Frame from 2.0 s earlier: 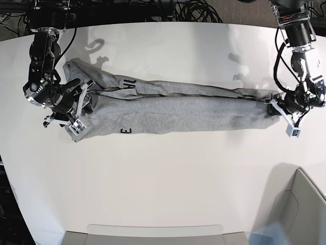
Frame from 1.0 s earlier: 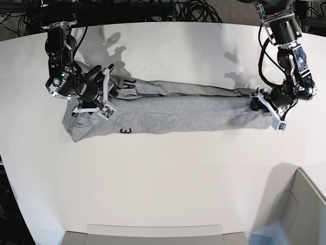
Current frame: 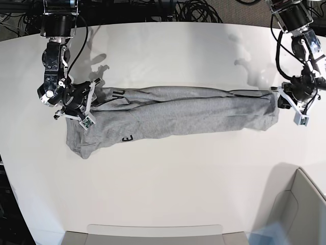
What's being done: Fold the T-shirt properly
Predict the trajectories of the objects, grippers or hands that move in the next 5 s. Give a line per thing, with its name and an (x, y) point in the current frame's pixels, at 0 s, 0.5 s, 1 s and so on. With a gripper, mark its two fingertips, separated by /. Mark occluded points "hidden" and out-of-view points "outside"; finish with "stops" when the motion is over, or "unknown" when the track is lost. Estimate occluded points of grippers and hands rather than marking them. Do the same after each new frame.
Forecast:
grey T-shirt with black lettering: (160, 114) (160, 115) (160, 115) (160, 115) (160, 116) (161, 116) (160, 110) (159, 104) stops
robot's left gripper: (277, 99)/(277, 99) (257, 93)/(257, 93) (256, 91)/(256, 91) (280, 96)/(280, 96) (263, 111)/(263, 111) (266, 104)/(256, 102) (265, 85)/(255, 83) (271, 74)/(261, 70) (291, 90)/(280, 85) (285, 97)/(272, 96) (278, 92)/(266, 92)
robot's right gripper: (93, 103)/(85, 109) (93, 103)/(85, 109) (93, 103)/(85, 109) (93, 103)/(84, 109) (93, 103)/(84, 109) (91, 103)/(83, 109) (74, 104)/(65, 109) (70, 99)/(61, 104) (57, 105)/(48, 110) (59, 100)/(50, 105) (58, 101)/(49, 106)

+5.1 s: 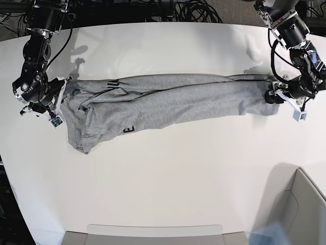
grey T-shirt with black lettering: (158, 104) (163, 104) (168, 105) (170, 106) (161, 106) stops
robot's left gripper: (275, 92)/(263, 92) (271, 90)/(269, 90) (291, 97)/(289, 97) (276, 111)/(273, 111) (212, 119)/(210, 118) (202, 114)/(200, 114) (204, 112)/(189, 113) (201, 134)/(184, 133) (226, 118)/(213, 120) (204, 111)/(191, 111) (200, 118)/(186, 117)
robot's right gripper: (58, 101)/(49, 106) (59, 106)/(49, 110) (64, 112)/(55, 117) (65, 113)/(55, 118) (64, 113)/(55, 118) (65, 112)/(55, 117) (65, 112)/(55, 117) (66, 109)/(56, 114) (66, 109)/(56, 114) (64, 114)/(55, 119) (71, 122)/(61, 127)

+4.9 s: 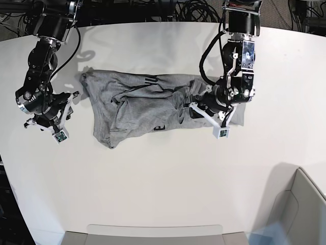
grey T-shirt with black lettering: (160, 104) (160, 104) (160, 104) (166, 104) (172, 105) (137, 115) (145, 118) (159, 119) (167, 118) stops
robot's left gripper: (200, 112)/(186, 111) (205, 122)/(190, 120) (204, 116)/(189, 114) (203, 109)/(189, 107) (203, 101)/(189, 99) (203, 102)/(189, 100) (228, 92)/(214, 93) (233, 87)/(220, 89) (234, 88)/(220, 89) (234, 88)/(220, 90) (182, 109)/(175, 107)
robot's right gripper: (66, 117)/(56, 122) (77, 125)/(69, 126) (86, 102)/(79, 102) (129, 103)/(122, 105) (140, 109)/(138, 110) (84, 126)/(82, 126) (117, 132)/(114, 132) (155, 136)/(153, 137) (192, 106)/(184, 116) (195, 113)/(187, 124) (130, 147)/(129, 148)

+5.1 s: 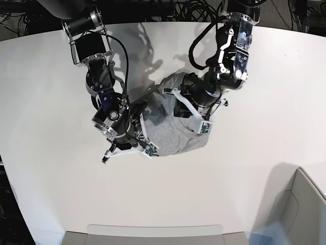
grey T-shirt with black lettering: (169, 117) (170, 121) (171, 125) (172, 129) (170, 138) (174, 137) (178, 133) (192, 134) (232, 131) (254, 124) (254, 124)
robot's left gripper: (173, 109)/(168, 107) (172, 88)/(172, 88) (198, 125)/(198, 125) (199, 148)/(198, 148) (162, 99)/(162, 99) (208, 120)/(208, 120) (179, 144)/(179, 144) (177, 142)/(177, 142) (247, 118)/(247, 118) (261, 149)/(261, 149) (272, 87)/(272, 87)
robot's right gripper: (129, 143)/(128, 144) (131, 116)/(130, 117) (150, 95)/(149, 96) (119, 147)/(118, 148) (133, 125)/(132, 127) (154, 106)/(153, 107) (89, 118)/(88, 119) (83, 104)/(81, 105) (81, 108)/(79, 108) (76, 136)/(75, 137) (61, 101)/(60, 102)

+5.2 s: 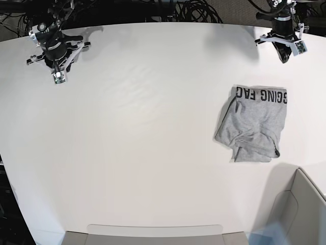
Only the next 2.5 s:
robot's left gripper: (274, 60)/(274, 60) (263, 18)/(263, 18) outside outside outside unknown
robot's right gripper: (64, 71)/(63, 71) (71, 42)/(69, 43) (97, 14)/(96, 14) (101, 8)/(100, 8) outside unknown

